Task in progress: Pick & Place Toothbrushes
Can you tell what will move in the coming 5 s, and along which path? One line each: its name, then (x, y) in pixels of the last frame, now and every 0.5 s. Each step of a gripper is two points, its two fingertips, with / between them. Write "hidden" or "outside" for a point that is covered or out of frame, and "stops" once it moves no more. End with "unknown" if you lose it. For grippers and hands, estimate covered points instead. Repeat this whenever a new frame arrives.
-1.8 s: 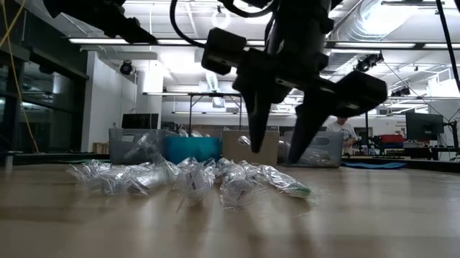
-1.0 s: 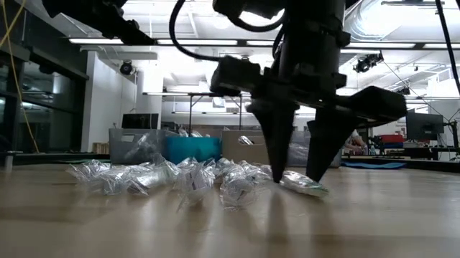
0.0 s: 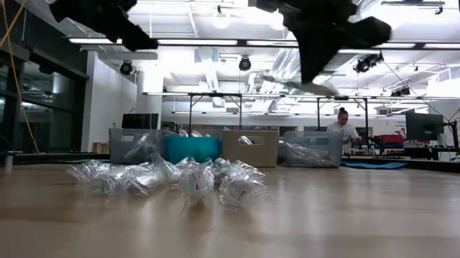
wrapped green toothbrush: (300, 86) (267, 65) (225, 28) (204, 25) (200, 25) (194, 33) (195, 70) (200, 115) (198, 125) (197, 136) (196, 138)
robot's left gripper: (157, 46)/(148, 38) (179, 44)/(171, 31) (194, 32)/(190, 18) (199, 10)/outside (197, 4)/outside (197, 6)/(196, 5) (196, 62)/(196, 61) (204, 101)/(204, 101) (196, 117)/(199, 114) (188, 117)/(197, 108) (189, 80)/(191, 73)
robot's right gripper: (307, 83)/(308, 83) (277, 67)/(278, 67) (227, 30)/(228, 30) (208, 24)/(208, 24) (204, 25)/(204, 26) (210, 17)/(213, 22) outside/(253, 5) outside/(262, 14) (255, 1)/(264, 17) (256, 4)/(266, 20) (266, 17)/(280, 32)

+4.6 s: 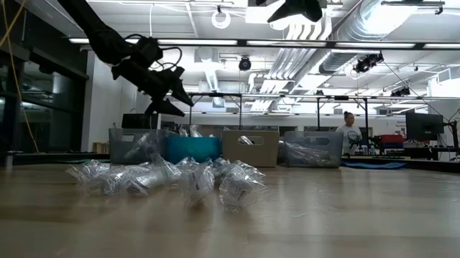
plastic-wrapped toothbrush: (249, 172) (249, 172) (249, 172) (249, 172) (249, 172) (254, 174) (263, 149) (273, 91) (277, 41) (257, 27) (236, 13)
robot's left gripper: (186, 114)/(194, 105) (187, 71)/(188, 65) (170, 35)/(168, 30) (164, 36)/(161, 32) (163, 38)/(160, 34) (162, 39)/(159, 34) (162, 39)/(159, 34) (162, 39)/(160, 34) (179, 31)/(176, 24) (212, 17)/(209, 6) (229, 15)/outside
robot's right gripper: (257, 5)/(267, 21) (267, 21)/(282, 35) (249, 56)/(270, 68) (247, 134)/(273, 139) (233, 153)/(260, 158) (238, 168)/(257, 172) (254, 156)/(256, 157) (270, 81)/(271, 82) (272, 38)/(273, 38) (244, 3)/(244, 4) outside

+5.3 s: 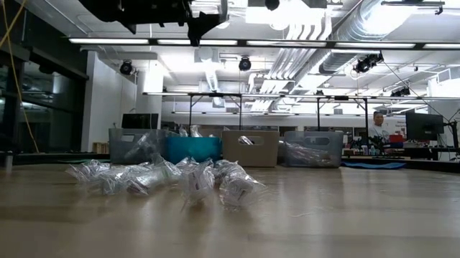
plastic-wrapped toothbrush: (224, 5) (223, 5) (224, 6) (224, 7) (220, 19) (209, 47) (200, 73) (191, 100) (188, 118) (196, 130) (202, 135)
robot's left gripper: (229, 17)/outside (228, 15)/outside (226, 5)/(226, 4) (226, 3)/(226, 2) (223, 19)/(223, 18) (208, 61)/(208, 61) (191, 90)/(192, 89) (183, 104)/(183, 104) (188, 125)/(189, 125) (184, 135)/(192, 131) (179, 125)/(191, 119)
robot's right gripper: outside outside outside outside outside outside/(277, 12) (269, 4)/(281, 16) (271, 5)/(283, 16) (271, 5)/(283, 16) (271, 6)/(283, 17) (276, 12)/(288, 23)

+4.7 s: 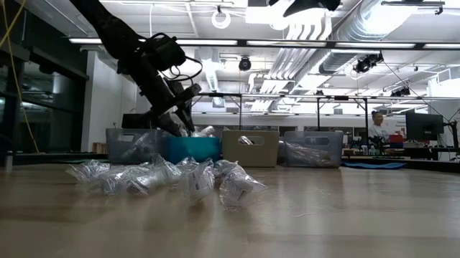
plastic-wrapped toothbrush: (229, 170) (229, 170) (229, 170) (229, 170) (229, 170) (230, 170) (232, 171) (237, 168) (238, 129) (238, 94) (241, 92)
robot's left gripper: (182, 136)/(193, 131) (182, 114)/(193, 107) (193, 71)/(197, 66) (190, 35)/(187, 29) (186, 22)/(177, 13) (184, 27)/(174, 17) (183, 27)/(173, 18) (183, 28)/(174, 18) (183, 28)/(174, 18) (182, 32)/(172, 22) (182, 33)/(172, 22)
robot's right gripper: (271, 6)/(283, 17) (280, 16)/(293, 27) (276, 24)/(292, 36) (257, 51)/(277, 62) (227, 113)/(252, 123) (223, 156)/(250, 163) (228, 161)/(244, 165) (234, 163)/(234, 163) (237, 127)/(238, 127) (243, 80)/(243, 80) (239, 83)/(239, 83)

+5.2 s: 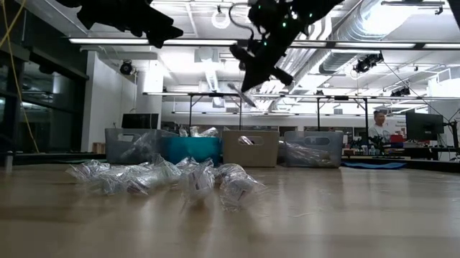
plastic-wrapped toothbrush: (242, 96) (242, 126) hidden hidden hidden hidden hidden hidden hidden hidden hidden
plastic-wrapped toothbrush: (239, 188) (239, 188) (239, 188) (239, 188) (239, 188) (239, 188) (239, 188) (240, 184) (242, 178) (244, 172) (265, 126)
robot's left gripper: (182, 33)/(173, 22) (183, 38)/(175, 27) (183, 38)/(175, 27) (182, 36)/(173, 25) (182, 35)/(172, 25) (176, 32)/(165, 23) (146, 9)/(132, 2) (134, 13)/(121, 5) stops
robot's right gripper: (242, 90)/(242, 90) (241, 120)/(241, 120) (244, 125)/(248, 127) (243, 108)/(254, 114) (241, 94)/(257, 102) (246, 73)/(267, 85) (252, 82)/(278, 95) (224, 127)/(250, 141) (211, 162)/(237, 174) (224, 173)/(226, 174) (264, 126)/(265, 126)

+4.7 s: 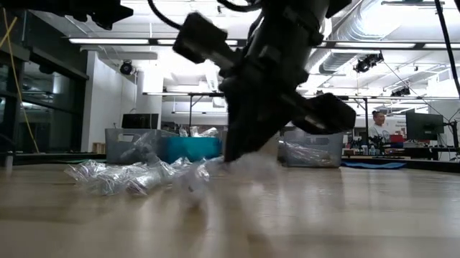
plastic-wrapped toothbrush: (244, 169) (278, 97) (257, 84) (248, 92) (245, 96) (246, 116) (253, 131) (257, 140) stops
robot's left gripper: (134, 14)/(121, 4) (134, 14)/(122, 4) (136, 18)/(126, 9) (137, 21)/(128, 13) (137, 21)/(128, 13) (137, 21)/(128, 13) (137, 21)/(128, 13) (136, 23)/(127, 15) (134, 29)/(124, 21) (131, 31)/(120, 24) (128, 29)/(113, 21)
robot's right gripper: (232, 162)/(234, 163) (269, 101)/(270, 101) (256, 82)/(256, 83) (247, 89)/(248, 89) (246, 93)/(246, 93) (246, 114)/(247, 114) (248, 127)/(250, 128) (246, 129)/(257, 133) (245, 85)/(255, 93) (260, 55)/(272, 62) (274, 23)/(288, 34)

